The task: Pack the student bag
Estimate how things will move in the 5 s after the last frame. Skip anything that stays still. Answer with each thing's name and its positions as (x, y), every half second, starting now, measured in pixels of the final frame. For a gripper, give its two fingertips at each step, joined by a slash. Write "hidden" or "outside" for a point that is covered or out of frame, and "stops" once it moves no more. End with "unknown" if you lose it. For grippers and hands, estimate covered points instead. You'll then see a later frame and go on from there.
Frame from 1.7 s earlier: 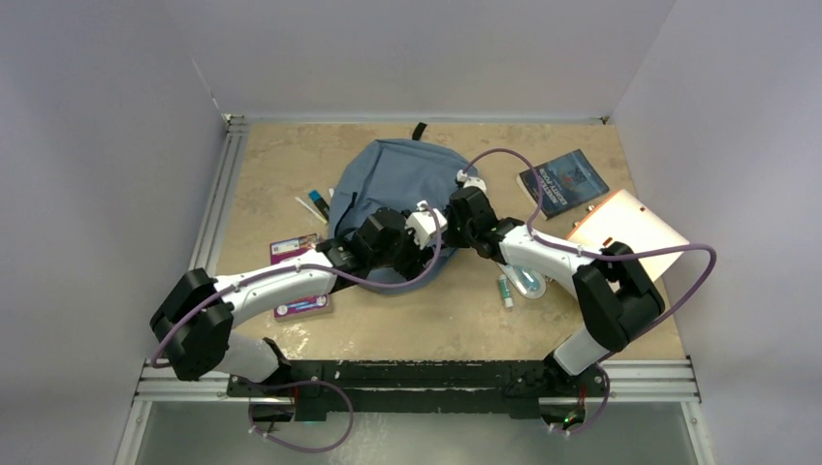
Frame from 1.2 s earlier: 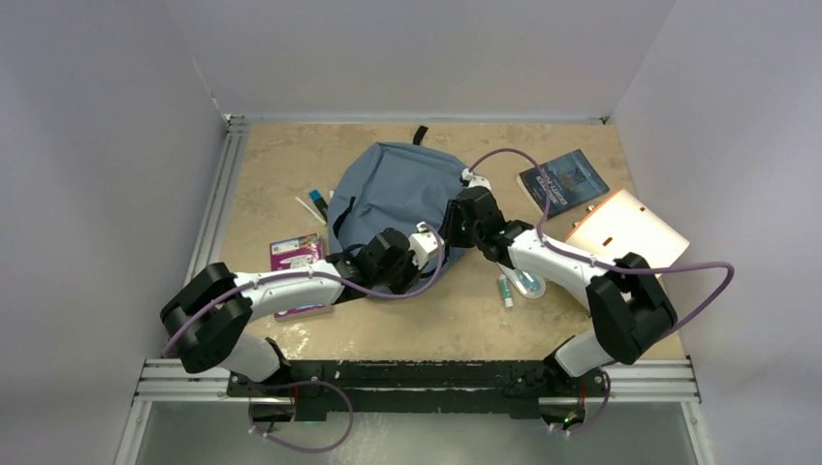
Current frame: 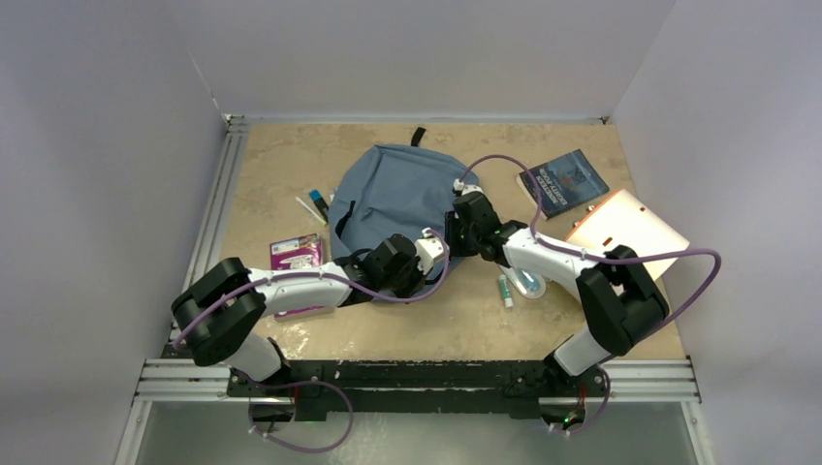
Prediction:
robot's right gripper: (443, 248)/(453, 247) (443, 240)/(454, 239) (441, 246)/(450, 245) (441, 248)/(449, 247) (440, 246)/(449, 245) (439, 244)/(447, 243) (441, 247)/(448, 246) (441, 250)/(444, 250) (446, 244)/(446, 244) (450, 237)/(450, 237) (455, 226)/(455, 226)

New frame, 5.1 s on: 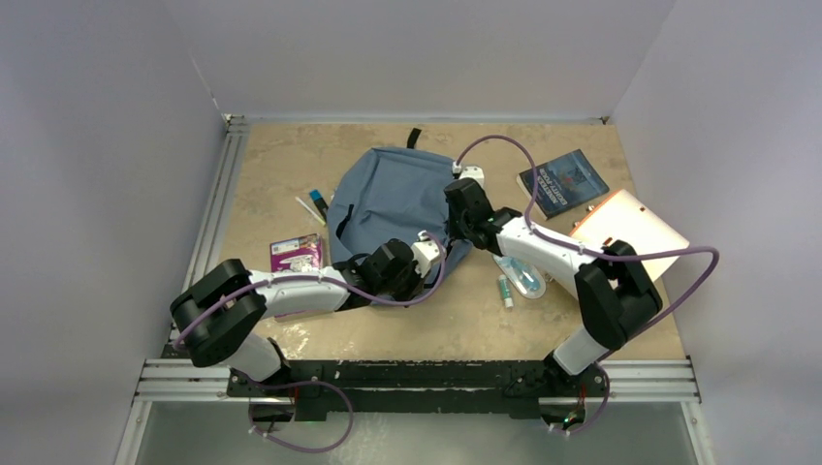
robot's left gripper: (421, 291)/(422, 292) (422, 289)/(423, 291) (427, 276)/(430, 280) (427, 261)/(433, 267) (374, 260)/(388, 264) (351, 270)/(366, 271) (349, 273)/(364, 274) (348, 274)/(363, 275) (348, 273)/(363, 275) (346, 272)/(363, 273) (352, 259)/(369, 260)
robot's right gripper: (458, 224)/(458, 224) (462, 215)/(462, 215) (461, 198)/(472, 199) (455, 210)/(474, 210) (438, 225)/(458, 216) (413, 280)/(415, 253) (421, 301)/(418, 280) (419, 295)/(417, 278) (418, 294)/(416, 280) (415, 285)/(415, 285) (420, 236)/(420, 236)

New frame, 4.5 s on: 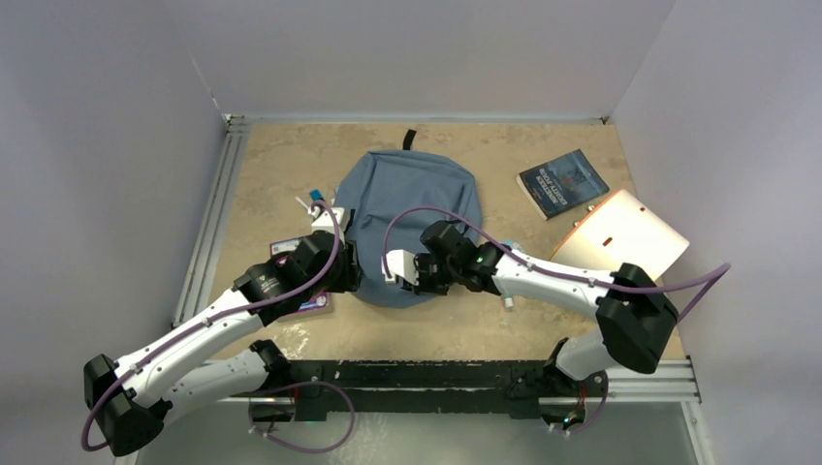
robot's left gripper: (346, 272)/(363, 273) (351, 259)/(369, 261) (377, 250)/(394, 253) (369, 274)/(385, 277) (366, 275)/(382, 278) (372, 260)/(388, 263) (375, 237)/(392, 240) (371, 236)/(387, 239) (372, 207)/(391, 211) (373, 194)/(392, 201) (375, 198)/(394, 205)
robot's right gripper: (416, 285)/(416, 285) (420, 237)/(420, 237) (433, 199)/(433, 199) (440, 175)/(440, 175) (444, 187)/(448, 186) (442, 164)/(456, 160) (435, 222)/(443, 221) (458, 221)/(469, 222) (467, 188)/(498, 196) (497, 150)/(527, 162) (510, 169)/(536, 175)

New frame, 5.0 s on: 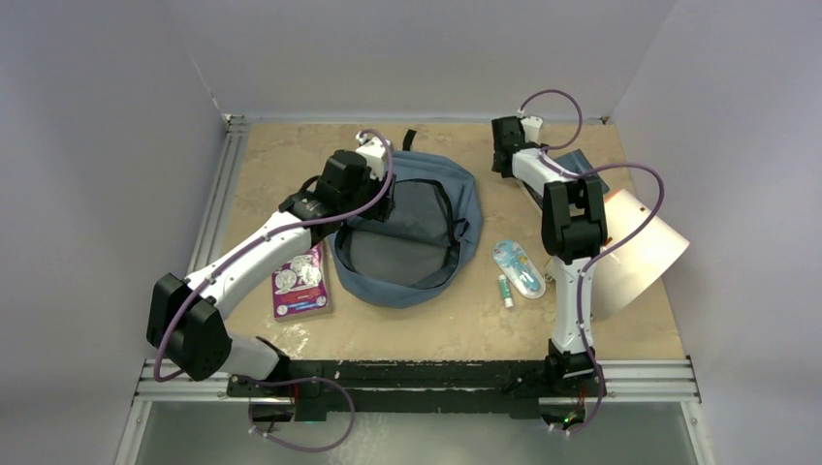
dark blue Nineteen Eighty-Four book: (563, 184) (563, 184) (560, 183) (537, 175) (502, 163) (485, 154) (486, 172) (500, 184) (509, 193) stops
robot's left gripper: (375, 198)/(394, 205) (375, 200)/(393, 207) (374, 202)/(393, 209) (381, 206)/(404, 215) (406, 201)/(427, 205) (407, 211)/(427, 210) (402, 217)/(423, 216) (401, 220)/(423, 220) stops
robot's right gripper: (511, 169)/(536, 176) (521, 174)/(538, 177) (527, 175)/(527, 175) (520, 152)/(520, 152) (525, 122)/(526, 122) (497, 109)/(497, 109) (467, 152)/(467, 152) (480, 181)/(481, 181) (479, 193)/(493, 196) (483, 194)/(499, 195) (491, 192)/(492, 192)

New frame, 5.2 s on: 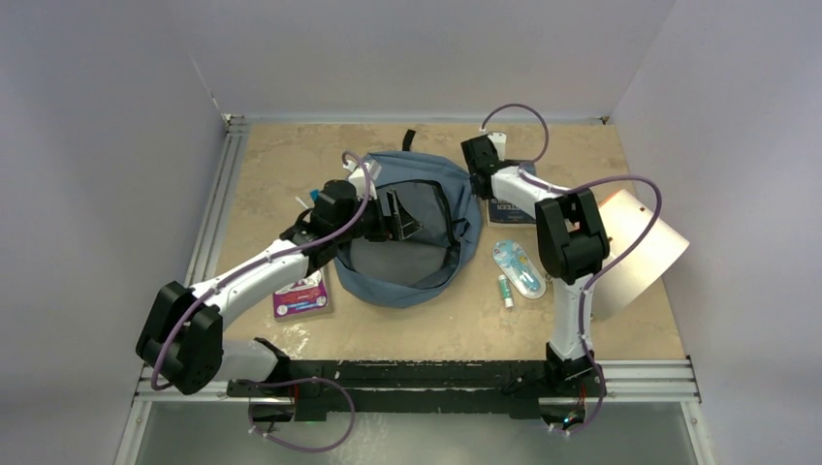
robot's left gripper: (399, 226)/(421, 226) (444, 215)/(465, 215) (482, 198)/(503, 200) (500, 200)/(521, 206) (497, 204)/(519, 210) (473, 192)/(500, 199) (482, 177)/(507, 188) (479, 182)/(499, 190) (487, 188)/(496, 192) (486, 188)/(487, 189) (483, 189)/(484, 189)
robot's right gripper: (492, 191)/(492, 191) (524, 166)/(524, 166) (524, 166)/(524, 166) (516, 164)/(516, 164) (511, 165)/(514, 166) (515, 156)/(534, 167) (525, 166)/(544, 179) (532, 165)/(551, 179) (530, 166)/(549, 179) (528, 169)/(546, 182) (523, 174)/(541, 187)

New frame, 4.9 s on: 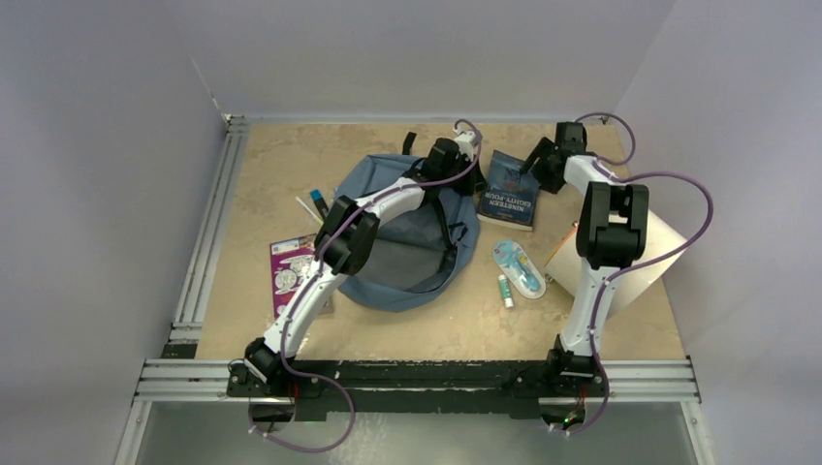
dark blue Nineteen Eighty-Four book: (509, 190) (506, 190) (501, 188) (497, 185) (496, 181) (501, 147) (471, 155) (440, 163) (426, 171) (426, 178) (428, 171)
robot's left gripper: (484, 189)/(485, 189) (482, 189)/(483, 189) (475, 186)/(477, 186) (474, 186)/(475, 186) (471, 184)/(475, 185) (458, 142)/(475, 146) (402, 135)/(422, 146) (388, 161)/(410, 170) (398, 174)/(411, 188) (412, 184)/(413, 189) (412, 185)/(414, 189)
robot's right gripper: (523, 174)/(541, 187) (518, 172)/(537, 186) (512, 176)/(525, 186) (510, 174)/(518, 182) (511, 172)/(514, 175) (516, 137)/(520, 138) (464, 129)/(466, 128) (445, 149)/(446, 148) (449, 163)/(448, 161) (449, 164)/(448, 163) (447, 150)/(448, 148)

